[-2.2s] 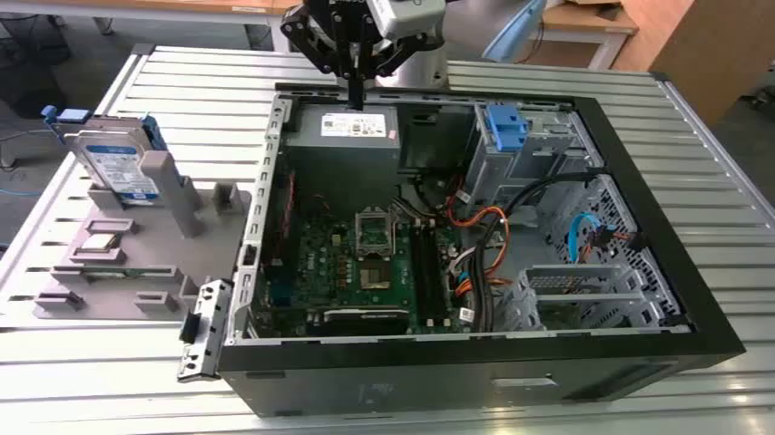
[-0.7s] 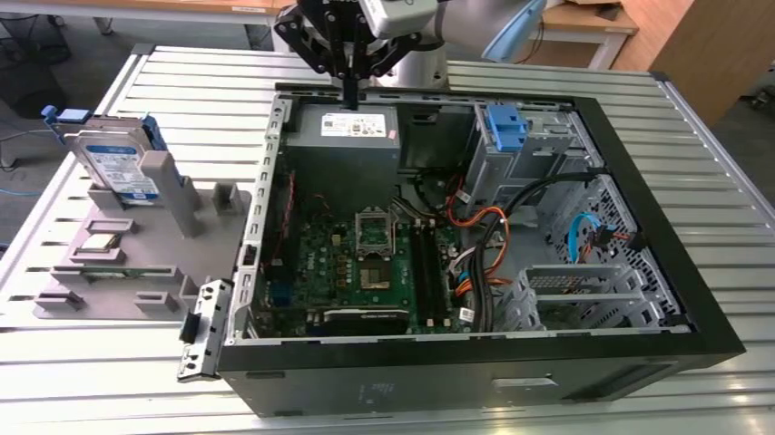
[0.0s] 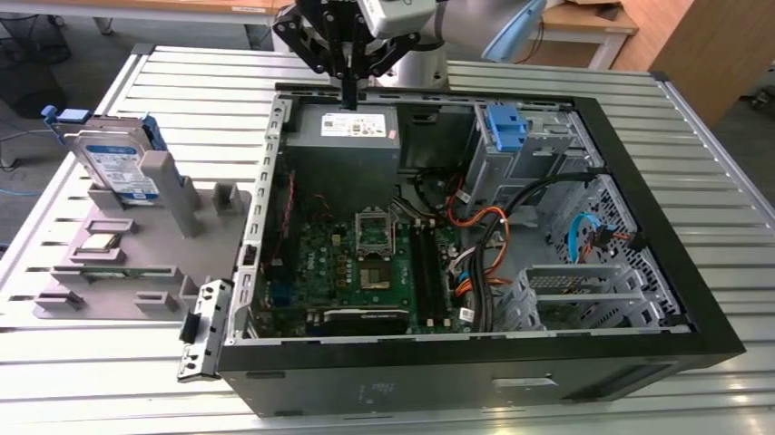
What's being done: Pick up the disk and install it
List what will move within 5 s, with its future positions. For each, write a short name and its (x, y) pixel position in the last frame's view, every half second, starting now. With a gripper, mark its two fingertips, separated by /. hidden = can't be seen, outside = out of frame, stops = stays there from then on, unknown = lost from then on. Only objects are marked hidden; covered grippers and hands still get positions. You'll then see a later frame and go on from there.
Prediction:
gripper: (347, 112)/(347, 112) (345, 112)/(345, 112) (338, 113)/(338, 113) (328, 113)/(328, 113) (322, 113)/(322, 113) (321, 113)/(321, 113) (321, 113)/(320, 113) (319, 113)/(319, 113) (311, 113)/(310, 113) (299, 114)/(299, 114) (294, 114)/(294, 114)

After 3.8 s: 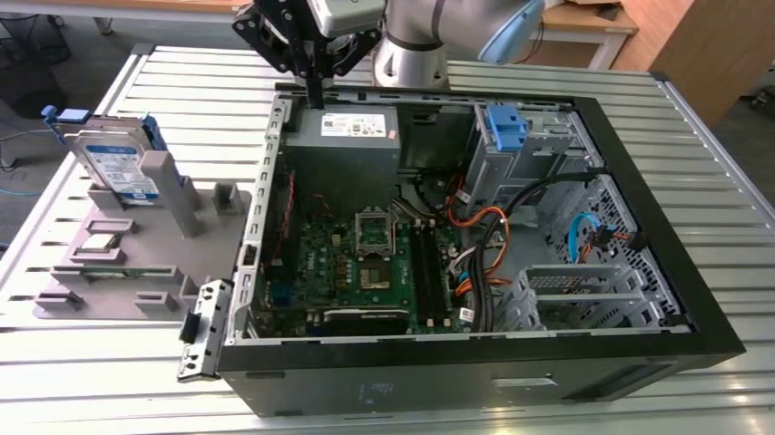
gripper: (315, 113)/(314, 113) (304, 114)/(303, 114) (294, 114)/(294, 114) (294, 114)/(293, 114) (292, 114)/(292, 114) (291, 114)/(291, 114) (289, 114)/(289, 114) stops

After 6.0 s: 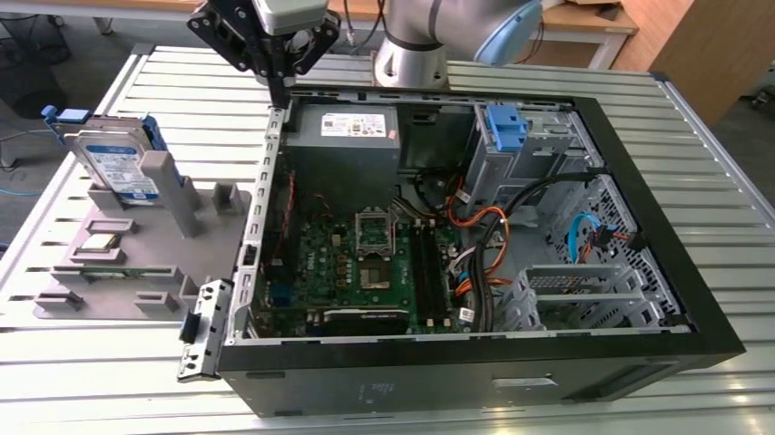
gripper: (280, 114)/(280, 114) (274, 114)/(274, 114) (269, 114)/(268, 114) (264, 115)/(263, 115) (258, 115)/(258, 115) (253, 115)/(253, 115) (250, 115)/(250, 115) (250, 115)/(250, 115) (248, 115)/(248, 115) (243, 115)/(243, 115) (238, 115)/(238, 115)

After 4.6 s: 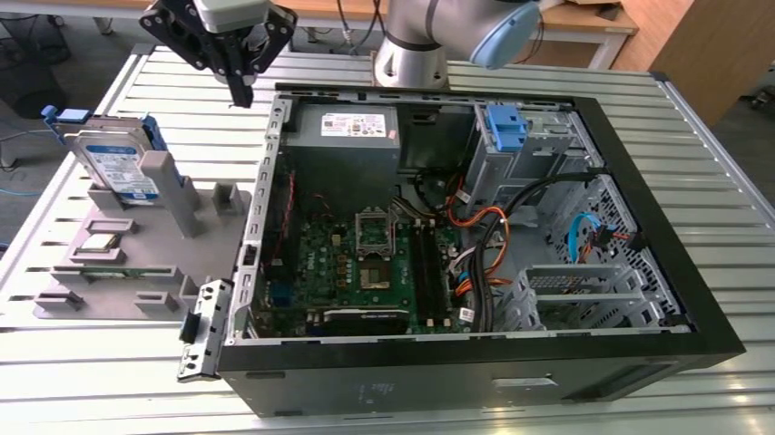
gripper: (242, 115)/(242, 115) (237, 115)/(237, 115) (233, 115)/(232, 115) (228, 115)/(228, 115) (224, 115)/(223, 115) (218, 115)/(218, 115) (215, 115)/(214, 115) (213, 115)/(213, 115) (212, 116)/(212, 116) (209, 116)/(209, 116) (205, 116)/(205, 116)

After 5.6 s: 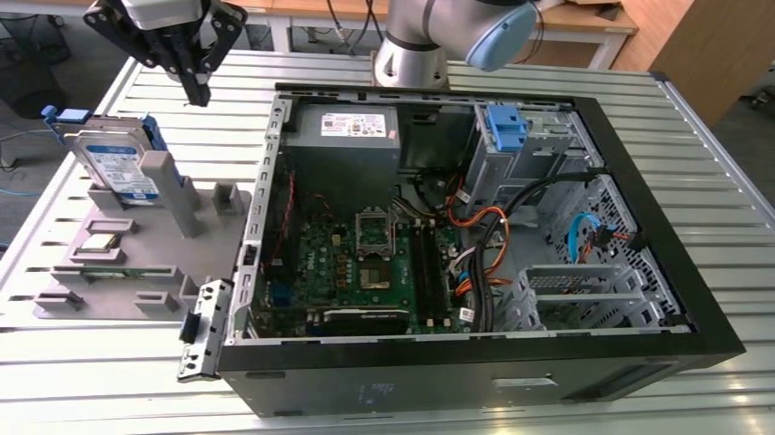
gripper: (200, 116)/(200, 116) (193, 116)/(193, 116) (185, 116)/(185, 116) (176, 116)/(176, 116) (167, 117)/(167, 117) (157, 117)/(156, 117) (145, 118)/(144, 118) (137, 118)/(137, 118) stops

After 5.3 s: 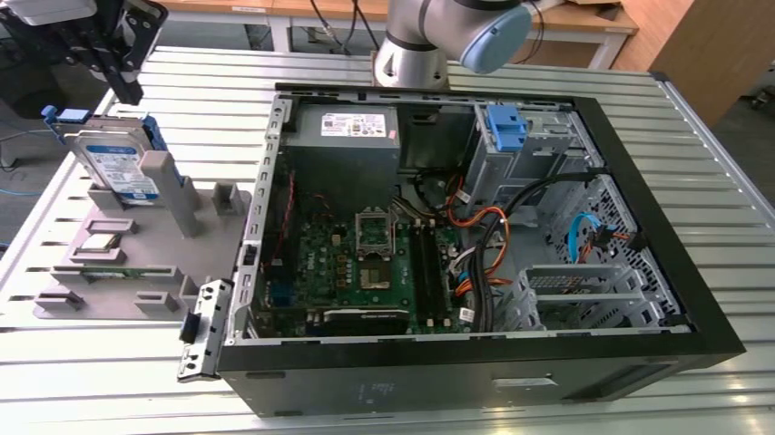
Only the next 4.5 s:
gripper: (134, 118)/(133, 118) (130, 118)/(130, 118) (126, 118)/(126, 118) (125, 118)/(124, 118) (124, 118)/(123, 118) (123, 118)/(123, 118) (123, 118)/(123, 118) (120, 119)/(120, 119) stops

